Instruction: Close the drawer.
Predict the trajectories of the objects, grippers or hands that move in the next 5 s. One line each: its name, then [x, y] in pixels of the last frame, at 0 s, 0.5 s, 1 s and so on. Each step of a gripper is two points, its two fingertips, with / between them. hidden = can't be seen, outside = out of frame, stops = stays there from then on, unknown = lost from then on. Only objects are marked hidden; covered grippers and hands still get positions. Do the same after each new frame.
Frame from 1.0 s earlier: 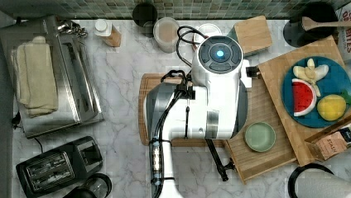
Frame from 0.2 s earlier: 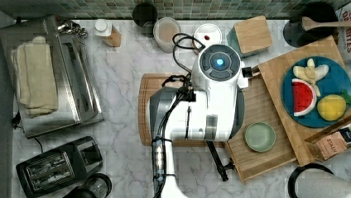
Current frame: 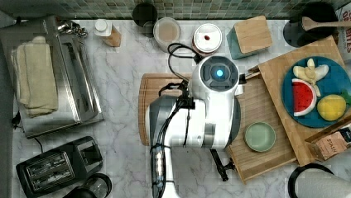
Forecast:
wooden drawer with black handle: [250, 127] [250, 127] [250, 127] [250, 127] [250, 127] [250, 127] [252, 126] [257, 124] [267, 120] [279, 115] [299, 107]
small green bowl: [260, 137] [260, 137] [260, 137] [260, 137] [260, 137] [260, 137] [262, 136] [267, 134] [277, 130] [286, 126] hidden
gripper: [199, 100]/[195, 97] [185, 111]/[180, 110] [181, 113]/[175, 115] [182, 129]/[177, 131] [185, 146]/[182, 147] [197, 138]/[193, 140] [205, 136]/[202, 139] [208, 134]/[205, 137] [215, 132]/[212, 135] [230, 124]/[227, 126] [250, 118]/[247, 120]

